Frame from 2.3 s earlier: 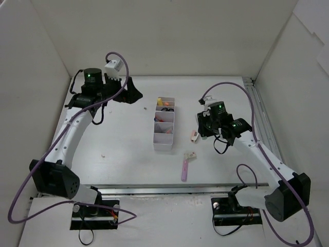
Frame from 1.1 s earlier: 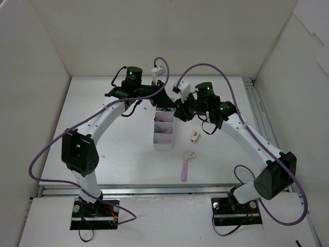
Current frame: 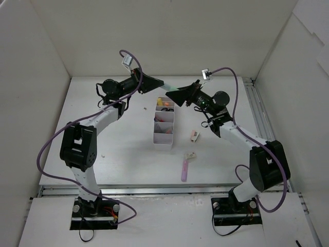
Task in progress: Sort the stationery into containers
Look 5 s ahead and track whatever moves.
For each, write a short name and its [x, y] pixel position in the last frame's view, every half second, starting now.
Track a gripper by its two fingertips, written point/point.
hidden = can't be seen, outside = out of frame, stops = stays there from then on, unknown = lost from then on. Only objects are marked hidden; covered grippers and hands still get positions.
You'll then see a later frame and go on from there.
green highlighter: [170, 89] [168, 89] [167, 84] [176, 79] [181, 92] [176, 100] hidden hidden hidden [172, 104] [172, 104]
robot's left gripper: [164, 82]/[164, 83] [162, 83]/[162, 83] [160, 82]/[162, 84] [113, 77]/[129, 77] [99, 91]/[117, 88] [101, 95]/[118, 92] [101, 94]/[118, 92] [103, 96]/[119, 93] [103, 93]/[120, 91] stops
robot's right gripper: [167, 93]/[172, 90] [165, 94]/[166, 94] [167, 92]/[167, 92] [174, 76]/[176, 75] [184, 100]/[186, 98] [178, 99]/[179, 98] [172, 104]/[173, 103] [169, 104]/[170, 102] [166, 106]/[171, 100] [164, 104]/[174, 92] [170, 98]/[183, 86]

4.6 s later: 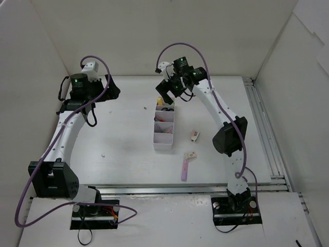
pink highlighter: [185, 169] [185, 169] [185, 169] [185, 169] [185, 169] [185, 169] hidden hidden [169, 139] [169, 132] [168, 124]
robot's left gripper: [103, 93]/[120, 91] [102, 91]/[119, 89] [107, 94]/[124, 92] [109, 101]/[126, 99] [107, 109]/[124, 107] [106, 119]/[123, 116] [103, 127]/[121, 125] [122, 126]/[136, 128] [160, 130]/[166, 140] [167, 134]/[169, 137] [169, 130]/[169, 131]
robot's right gripper: [164, 102]/[175, 89] [173, 101]/[187, 90] [188, 125]/[205, 121] [187, 134]/[204, 134] [179, 139]/[196, 138] [173, 162]/[190, 158] [179, 174]/[183, 173] [179, 155]/[182, 154] [176, 147]/[177, 144] [178, 134]/[178, 130] [178, 129]/[178, 126]

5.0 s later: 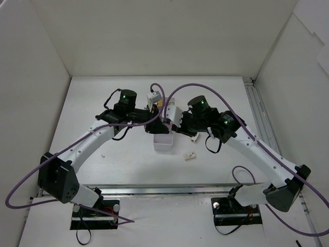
pink highlighter: [168, 125] [163, 114] [163, 106] [163, 98] [167, 95] [168, 94] [168, 95] [171, 93] [172, 88] [171, 89] [168, 100]
robot's left gripper: [169, 131]/[169, 131] [164, 120]/[164, 120] [161, 112]/[162, 112] [161, 105]/[162, 106] [166, 102]/[166, 102] [166, 101]/[167, 101] [167, 102]/[167, 102] [166, 100]/[169, 104] [120, 97]/[134, 97] [97, 107]/[113, 102] [95, 106]/[111, 101]
robot's right gripper: [178, 130]/[179, 126] [177, 131]/[181, 121] [183, 124]/[194, 112] [176, 107]/[190, 102] [171, 96]/[177, 94] [168, 96]/[170, 95] [169, 93]/[171, 92] [169, 92]/[169, 92] [179, 80]/[180, 79] [169, 90]/[170, 89] [163, 97]/[164, 96]

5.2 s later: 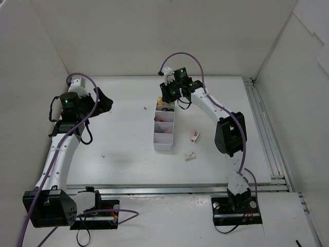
robot's left gripper: [96, 106]/[111, 101] [95, 106]/[111, 101] [93, 104]/[110, 99] [94, 105]/[110, 100] [96, 103]/[113, 99] [105, 107]/[122, 104] [109, 119]/[126, 117] [105, 123]/[123, 120] [105, 123]/[123, 121] [105, 123]/[123, 121] [101, 124]/[120, 121]
robot's right gripper: [162, 100]/[163, 99] [158, 104]/[165, 99] [155, 105]/[166, 97] [157, 97]/[170, 89] [163, 102]/[177, 96] [186, 115]/[203, 114] [185, 134]/[201, 135] [191, 136]/[197, 137] [186, 127]/[190, 126] [160, 138]/[162, 134] [157, 143]/[162, 130]

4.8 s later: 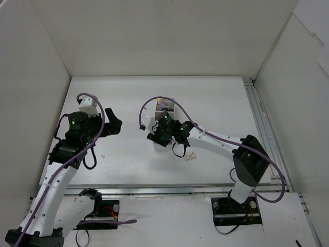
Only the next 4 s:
small white staple box: [190, 156] [190, 156] [190, 156] [190, 156] [190, 156] hidden hidden hidden [163, 142]
robot's left gripper: [103, 124]/[121, 121] [100, 125]/[119, 122] [103, 126]/[121, 124] [104, 128]/[122, 126] [103, 128]/[121, 126] [103, 128]/[121, 126] [99, 133]/[118, 130] stops
robot's right gripper: [158, 140]/[160, 135] [154, 145]/[161, 130] [182, 151]/[198, 147] [183, 156]/[197, 154] [184, 152]/[192, 150] [164, 128]/[172, 127] [157, 133]/[168, 133] [152, 127]/[171, 126] [206, 128]/[224, 133]

